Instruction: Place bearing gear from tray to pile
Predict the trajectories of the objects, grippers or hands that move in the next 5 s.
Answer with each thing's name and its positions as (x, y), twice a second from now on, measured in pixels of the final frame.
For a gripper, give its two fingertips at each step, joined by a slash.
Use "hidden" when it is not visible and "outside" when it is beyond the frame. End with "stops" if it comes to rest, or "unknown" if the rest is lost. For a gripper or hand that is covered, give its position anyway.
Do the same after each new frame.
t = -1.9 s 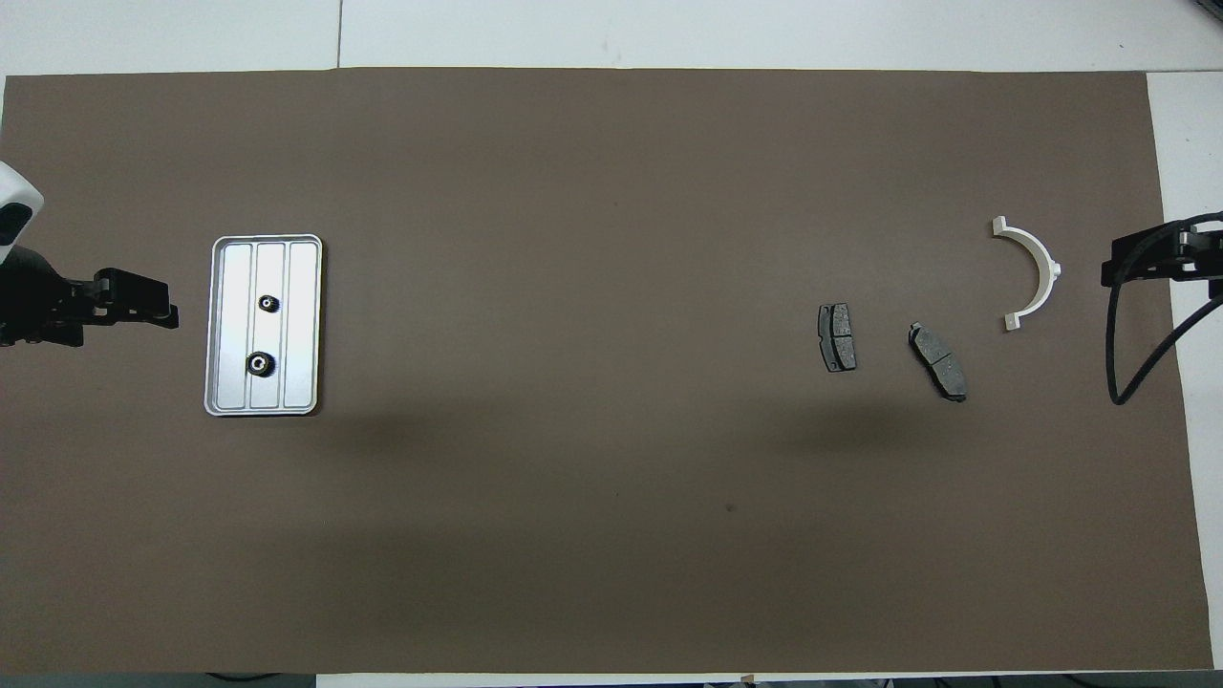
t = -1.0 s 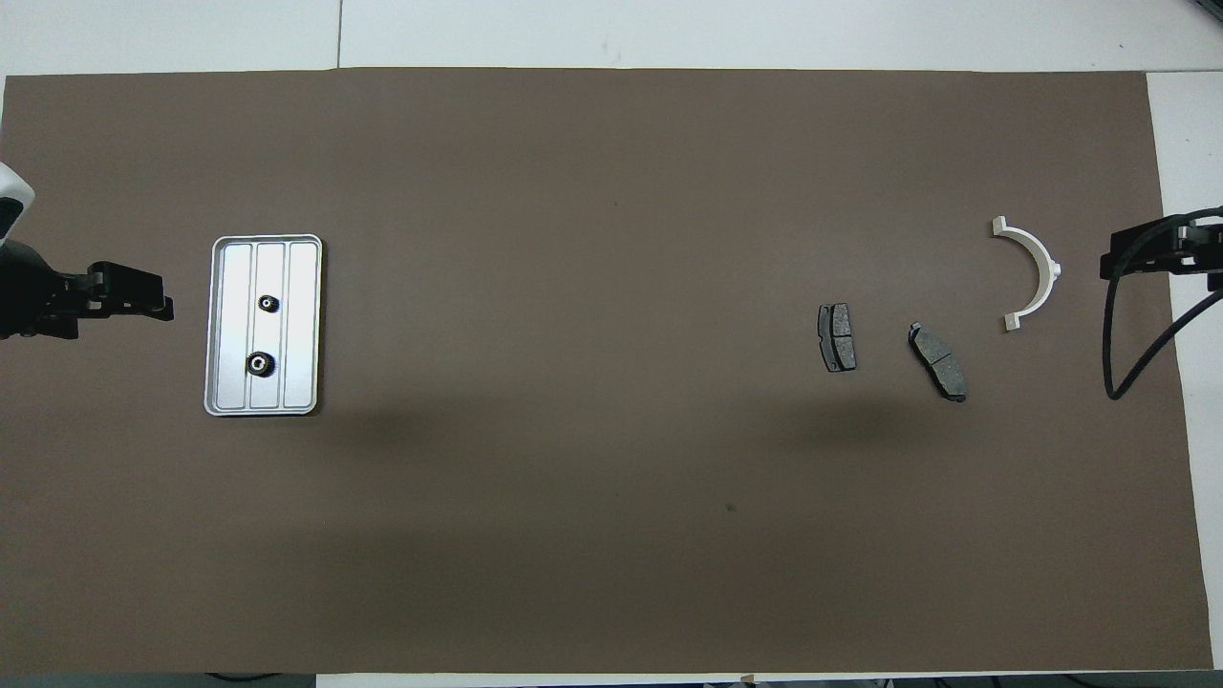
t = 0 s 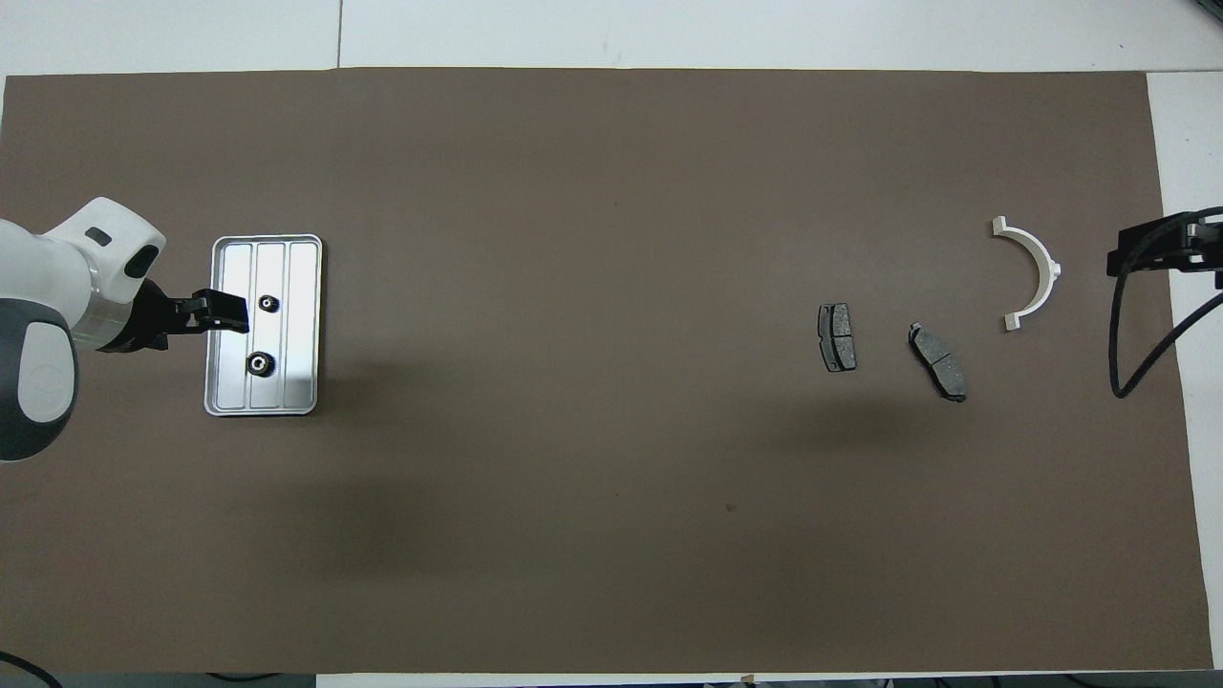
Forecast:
larger black bearing gear: (260, 363) (260, 363) (260, 363) (260, 363) (260, 363) (294, 332) hidden hidden hidden hidden (587, 336)
robot's left gripper: (237, 321)/(161, 338) (266, 346)/(208, 358) (281, 349)/(234, 358) (279, 351)/(238, 359) (276, 355)/(248, 360) (269, 323)/(244, 329) (436, 289)/(412, 302) (588, 318)/(567, 331) (595, 327)/(574, 339) (600, 311)/(550, 343) (491, 287)/(430, 318)
robot's right gripper: (1219, 275)/(1117, 264) outside/(1146, 269) outside/(1140, 270) outside/(1142, 270) outside/(1142, 270) outside/(1142, 270) outside/(1141, 267) outside/(1143, 264) outside/(1139, 267) outside/(1139, 267) (1193, 223)/(1089, 219)

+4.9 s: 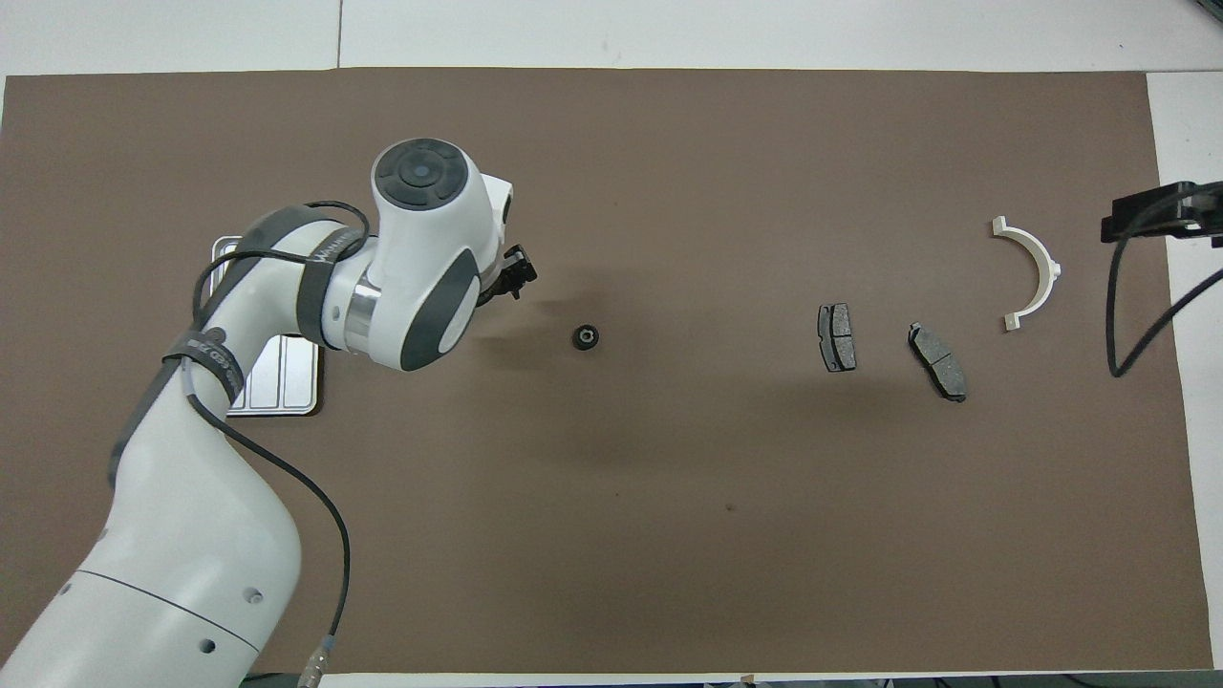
robot's left gripper: (509, 291)/(448, 323) (340, 266)/(280, 287) (296, 269)/(241, 283) (283, 296)/(234, 307) (282, 294)/(235, 305) (281, 292)/(237, 302) (282, 296)/(241, 305) (280, 297)/(246, 304) (281, 296)/(246, 304) (281, 296)/(246, 305) (279, 297)/(259, 302)
robot's right gripper: (1213, 233)/(1109, 229) (958, 204)/(870, 195) (759, 258)/(677, 245) (665, 301)/(592, 286) (636, 303)/(566, 290) (622, 314)/(553, 304) (625, 322)/(557, 322) (623, 320)/(556, 321) (626, 327)/(560, 328) (619, 333)/(553, 335) (620, 335)/(554, 336)

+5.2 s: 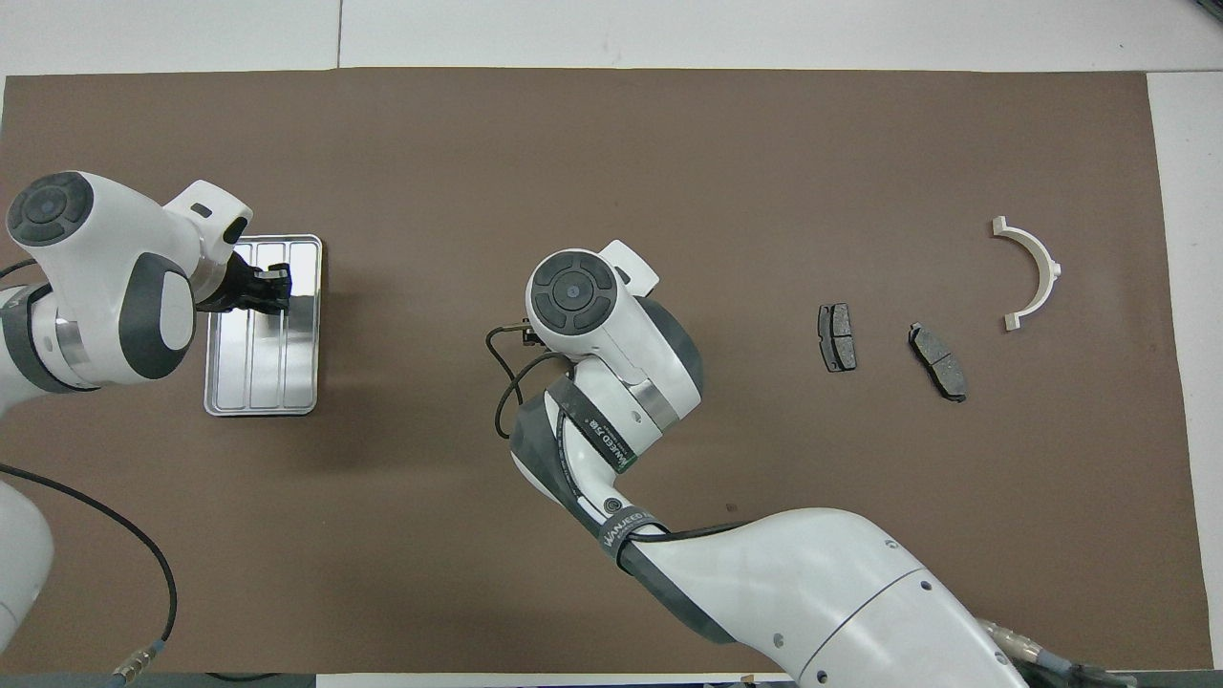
smaller black bearing gear: (269, 302) (268, 294) (280, 280) (358, 281) (481, 296) hidden hidden hidden (590, 346) stops
robot's left gripper: (278, 297)/(262, 302) (272, 289)/(256, 293) (287, 274)/(270, 279) (359, 272)/(342, 279) (480, 283)/(465, 293) (602, 334)/(588, 344) (594, 336)/(581, 346) (609, 325)/(568, 357) (499, 250)/(443, 303) (342, 248)/(268, 296) (241, 257)/(159, 295)
robot's right gripper: (620, 335)/(555, 337) (618, 337)/(558, 339) (601, 338)/(577, 339) (619, 326)/(593, 326) (798, 233)/(767, 234) (1015, 220)/(985, 226) (976, 232)/(949, 238) (959, 253)/(934, 258) (964, 270)/(940, 274) (962, 285)/(938, 289) (955, 282)/(931, 286)

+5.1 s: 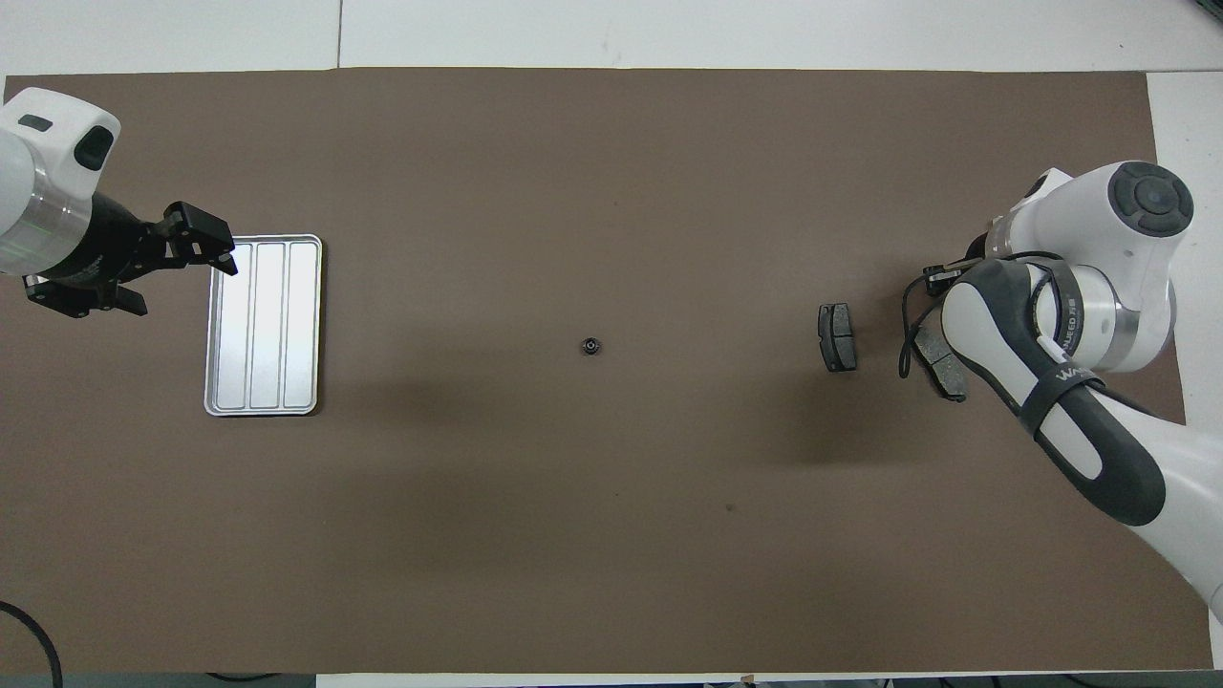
robot's left gripper: (224, 265)/(139, 302) (219, 283)/(133, 321) (197, 287)/(110, 324) (155, 297)/(62, 324) (149, 308)/(53, 319) (142, 308)/(45, 318) (145, 305)/(48, 316) (181, 303)/(86, 308) (185, 303)/(89, 307) (173, 297)/(75, 303) (160, 297)/(62, 304)
robot's right gripper: (955, 282)/(931, 286) (982, 261)/(920, 267) (873, 255)/(801, 251) (685, 308)/(612, 304) (643, 320)/(575, 317) (627, 324)/(561, 321) (632, 327)/(566, 324) (622, 337)/(560, 334) (622, 341)/(563, 339) (621, 345)/(568, 343) (601, 343)/(585, 342)

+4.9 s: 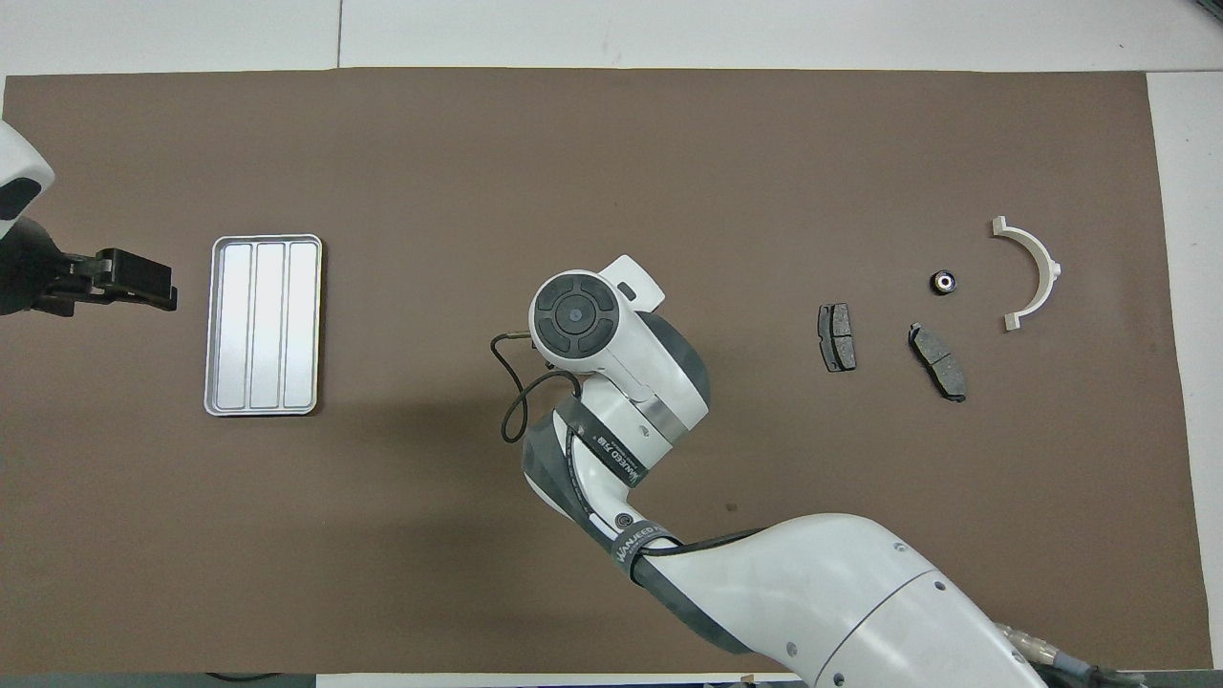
robot's right gripper: (606, 343)/(580, 342) (614, 326)/(597, 326) (815, 212)/(796, 214) (885, 231)/(867, 235) (893, 259)/(876, 263) (892, 268)/(875, 272) (886, 277)/(869, 281) (885, 284)/(869, 288) (900, 282)/(857, 293) (999, 198)/(917, 211) (1164, 218)/(1055, 226)

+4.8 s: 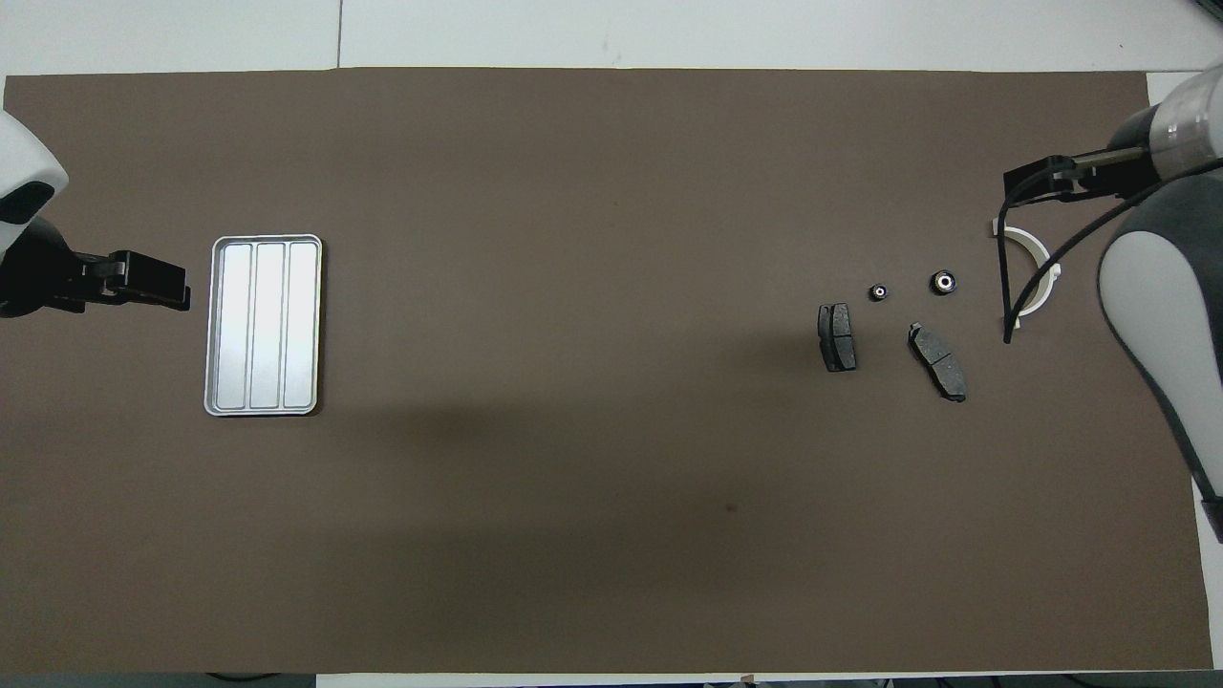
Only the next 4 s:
robot's right gripper: (1118, 185)/(1017, 196) (1179, 283)/(1070, 287) (1146, 284)/(1044, 281) (1124, 271)/(1028, 268) (1139, 283)/(1042, 278) (1114, 282)/(1017, 280) (1114, 281)/(1017, 280) (1122, 287)/(1025, 284) (1141, 291)/(1043, 285)

